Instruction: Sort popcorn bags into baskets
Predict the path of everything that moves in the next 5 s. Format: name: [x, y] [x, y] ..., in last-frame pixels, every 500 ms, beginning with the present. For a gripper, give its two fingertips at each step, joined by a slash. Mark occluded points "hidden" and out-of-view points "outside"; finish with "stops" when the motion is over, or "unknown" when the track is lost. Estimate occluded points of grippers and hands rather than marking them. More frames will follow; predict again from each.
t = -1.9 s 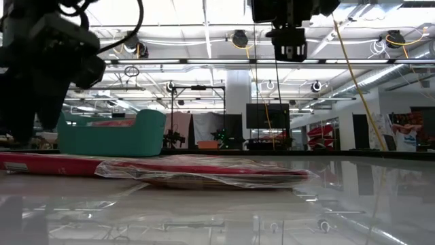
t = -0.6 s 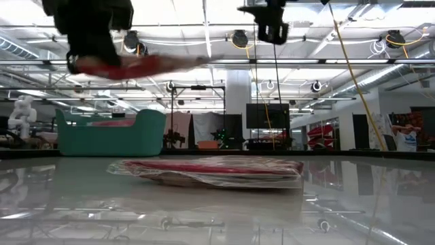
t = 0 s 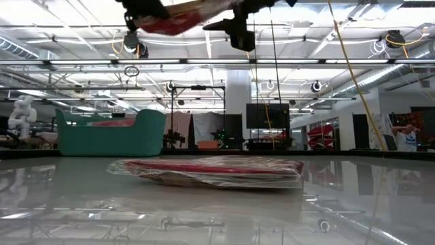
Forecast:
red popcorn bag: [186, 16] [193, 22] [207, 25] [218, 17] [230, 13] [230, 13] [224, 18] [208, 27] [192, 32] [198, 25] [204, 23]
robot's left gripper: [168, 19]/[168, 19] [177, 25]/[177, 24] [169, 23]/[179, 7] [191, 17]/[199, 3] [206, 30]/[216, 11] [215, 23]/[221, 7] [217, 22]/[217, 21] [194, 32]/[194, 30] [181, 28]/[181, 27] [184, 20]/[184, 18] [188, 17]/[188, 14]
robot's right gripper: outside/[204, 25] [190, 20]/[191, 23] [201, 17]/[201, 20] [213, 18]/[213, 19] [234, 14]/[234, 15] [234, 10]/[234, 11] [230, 17]/[230, 18] [227, 29]/[228, 40] [231, 29]/[233, 43] [225, 11]/[225, 27] [221, 20]/[221, 21]

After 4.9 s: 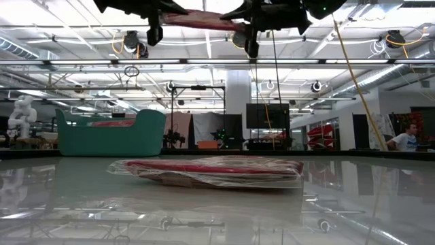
red popcorn bag: [203, 20] [212, 31] [220, 25] [223, 14] [224, 14] [225, 19] [193, 44] [155, 70] [134, 86] [129, 97] [128, 107]
robot's left gripper: [187, 15]/[187, 12] [184, 35]/[189, 22] [193, 32]/[203, 10] [214, 18]/outside [220, 24]/[226, 3] [221, 22]/[223, 12] [197, 41]/[197, 40] [160, 69]/[160, 69] [134, 84]/[135, 83] [142, 103]/[143, 101] [143, 105]/[143, 103]
robot's right gripper: [221, 17]/[221, 23] [230, 31]/[230, 31] [237, 22]/[237, 22] [234, 8]/[234, 8] [231, 11]/[231, 11] [230, 13]/[230, 13] [234, 31]/[234, 36] [239, 36]/[240, 45] [241, 39]/[243, 47] stops

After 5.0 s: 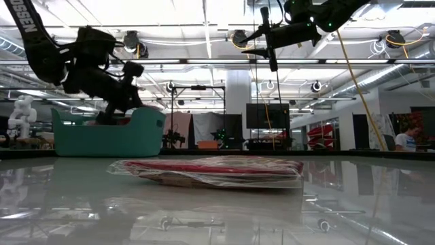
red popcorn bag: [128, 107] [130, 101] [125, 108] [128, 110] [121, 115] stops
red popcorn bag: [211, 172] [211, 172] [211, 172] [211, 172] [211, 172] [211, 172] [211, 172] [211, 172] [211, 173] [210, 173] [219, 156]
robot's left gripper: [143, 105]/[143, 103] [137, 97]/[137, 95] [132, 108]/[135, 101] [148, 96]/[151, 80] [152, 60]/[154, 46] [142, 49]/[142, 38] [145, 53]/[145, 39] [145, 35]/[149, 24] [145, 19]/[148, 7] [147, 26]/[150, 15] [157, 45]/[161, 34]
robot's right gripper: [241, 41]/[243, 49] [241, 41]/[243, 49] [241, 41]/[243, 49] [241, 40]/[242, 49] [241, 40]/[242, 48] [232, 37]/[234, 47] [240, 10]/[240, 27] [250, 62]/[242, 83] [227, 126]/[221, 143] [221, 166]/[212, 175] [218, 141]/[218, 142]

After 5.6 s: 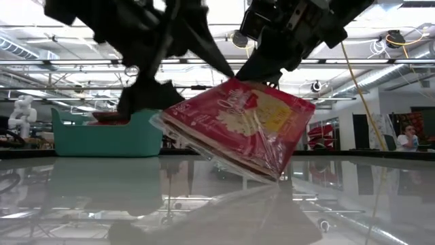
red popcorn bag: [241, 127] [246, 110] [247, 47] [217, 22] [217, 33] [243, 29] hidden hidden hidden hidden [269, 20]
robot's left gripper: [204, 118]/[232, 77] [249, 84]/[252, 78] [239, 32]/[240, 30] [219, 4]/[220, 2] [217, 16]/[217, 13] [220, 16]/[222, 7] [217, 2]/outside outside [266, 1]/outside [264, 14]/outside [270, 16]/[271, 13]
robot's right gripper: [236, 79]/[236, 79] [239, 63]/[239, 63] [266, 13]/[266, 17] outside/[266, 10] [229, 18]/[229, 29] [250, 23]/[250, 24] outside outside outside [275, 3]/[275, 3] [275, 15]/[275, 16]

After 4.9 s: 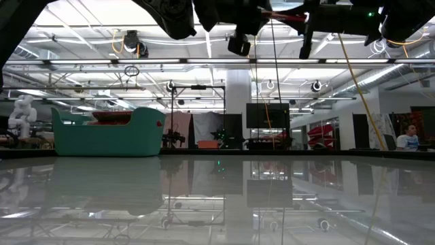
red popcorn bag: [275, 15] [246, 39] [195, 62] [147, 75] [127, 89] [120, 105] [122, 112] stops
robot's left gripper: [269, 15]/[271, 6] [259, 27]/[259, 26] [192, 59]/[193, 57] [137, 73]/[137, 72] [129, 89]/[129, 88] [126, 104]/[129, 99] [133, 89]/[135, 72] [155, 51]/[157, 41] [119, 46]/[124, 33] [53, 46]/[66, 29] outside
robot's right gripper: [275, 13]/[275, 14] [275, 20]/[274, 29] [287, 26]/[288, 39] [287, 33]/[288, 46] [288, 35]/[289, 47] [288, 36]/[290, 48] [288, 36]/[290, 48] [288, 35]/[289, 47] [286, 24]/[285, 38] outside/[295, 13] outside/[299, 5]

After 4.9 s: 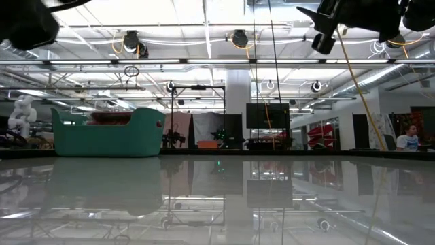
red popcorn bag: hidden hidden [8, 167] [48, 163] [48, 163] [49, 164] [76, 160] [125, 131] [138, 104] [147, 69] [155, 47]
robot's left gripper: outside outside outside [82, 127]/[91, 125] outside outside outside [76, 108]/[76, 108] [112, 67]/[112, 67] [134, 26]/[134, 26] [142, 10]/[142, 10]
robot's right gripper: outside/[299, 4] outside/[301, 5] outside/[301, 10] outside/[299, 18] [291, 18]/[290, 34] [288, 16]/[288, 32] [280, 25]/[281, 41] [242, 30]/[245, 51] [205, 76]/[209, 101] [178, 71]/[175, 100] [176, 69]/[173, 98]

